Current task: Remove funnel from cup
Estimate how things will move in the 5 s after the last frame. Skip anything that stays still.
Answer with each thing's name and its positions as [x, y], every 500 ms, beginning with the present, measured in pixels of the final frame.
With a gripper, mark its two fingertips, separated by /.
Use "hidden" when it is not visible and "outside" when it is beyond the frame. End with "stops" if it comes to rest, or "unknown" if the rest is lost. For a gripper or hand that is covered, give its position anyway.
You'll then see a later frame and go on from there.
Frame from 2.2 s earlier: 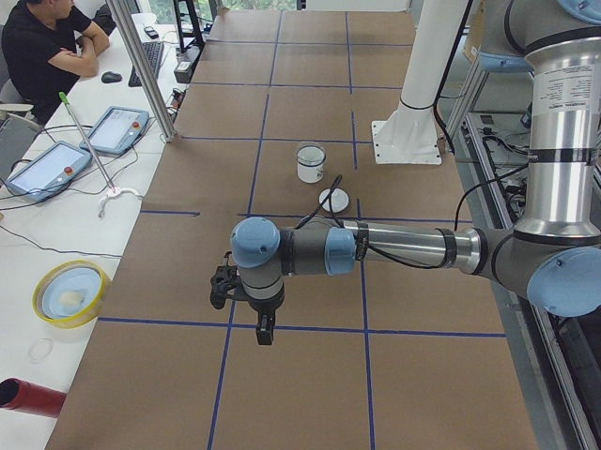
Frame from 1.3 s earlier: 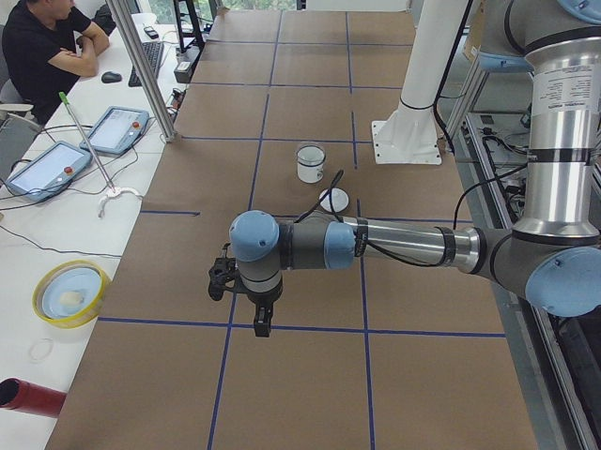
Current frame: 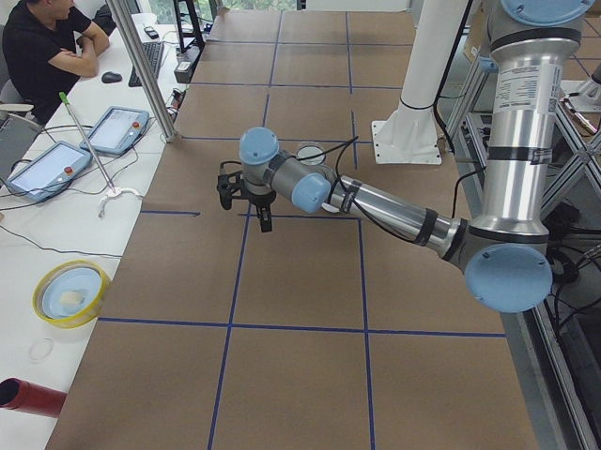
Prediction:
clear glass funnel: [311, 156] [311, 156] [311, 156] [311, 156] [311, 156] [311, 156] [311, 156] [311, 156] [312, 156] [311, 149] [306, 136]
black two-finger gripper: [267, 231]/[261, 217] [278, 169]/[267, 157] [289, 161]/[275, 151] [300, 153]/[283, 145] [308, 147]/[290, 141] [306, 148]/[291, 142] [304, 149]/[292, 143] [303, 148]/[294, 144] [300, 148]/[297, 145] [299, 141]/[297, 139] [294, 130]/[292, 128]

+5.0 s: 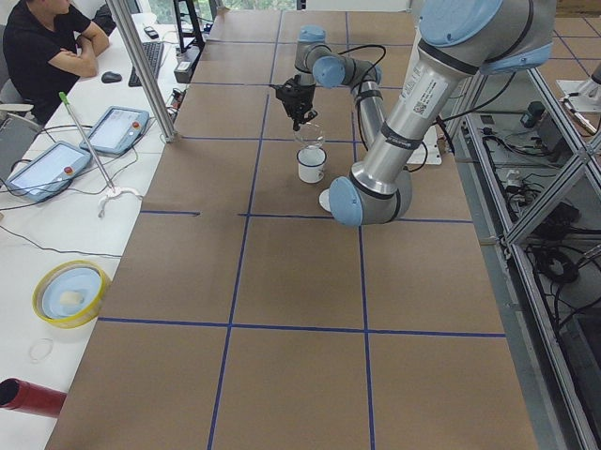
clear glass funnel: [309, 137] [266, 129] [242, 136] [234, 156] [229, 173] [231, 174] stops
black two-finger gripper: [297, 130]/[295, 128] [256, 119]/[254, 118] [234, 128]/[232, 126] [230, 153]/[228, 151] [227, 174]/[225, 171] [230, 178]/[228, 175] [233, 180]/[231, 177] [237, 174]/[231, 170] [261, 176]/[251, 168] [294, 182]/[280, 171] [329, 192]/[314, 179]

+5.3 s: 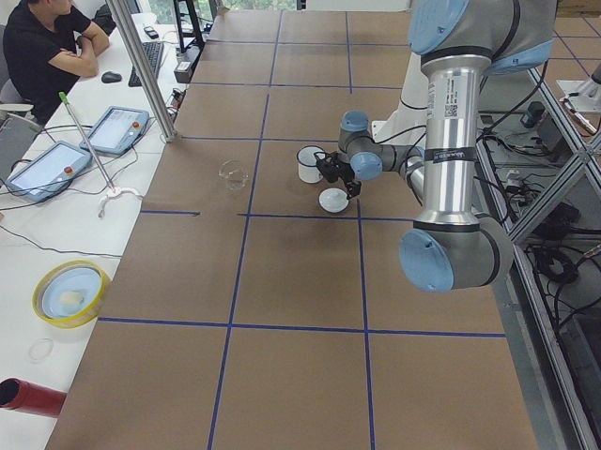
white round lid: [333, 200] [333, 200] [333, 200] [333, 200] [332, 197] [326, 185] [321, 174] [317, 163] [313, 153] stops
black two-finger gripper: [347, 198]/[332, 184] [346, 200]/[330, 187] [343, 201]/[329, 189] [339, 199]/[329, 190] [335, 196]/[329, 190] [329, 183]/[323, 176] [324, 171]/[318, 164] [320, 160]/[314, 154] [316, 150]/[310, 143] stops

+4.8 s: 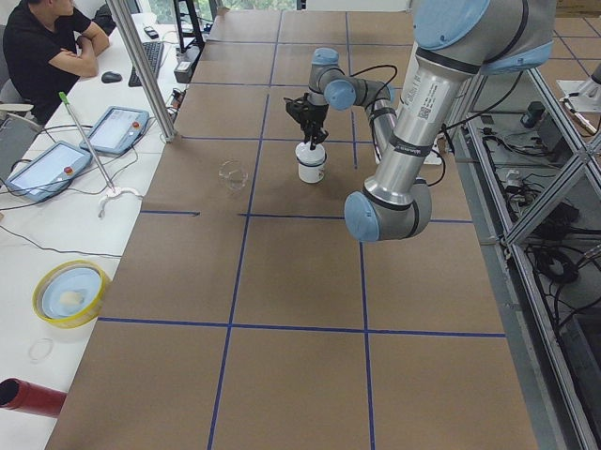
black two-finger gripper: [313, 149]/[306, 143] [313, 149]/[306, 143] [313, 150]/[307, 143] [314, 150]/[307, 143] [315, 151]/[306, 142] [316, 151]/[305, 141] [316, 151]/[304, 137] [295, 169]/[286, 154] [261, 203]/[259, 189] [255, 256]/[256, 240] [250, 309]/[254, 291]

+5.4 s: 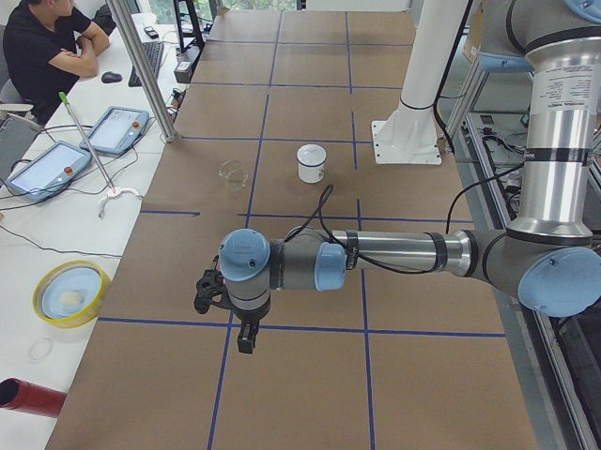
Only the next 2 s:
black two-finger gripper: [245, 352]/[252, 333] [248, 353]/[253, 334] [252, 354]/[255, 335] [255, 355]/[257, 336] [260, 355]/[263, 336]

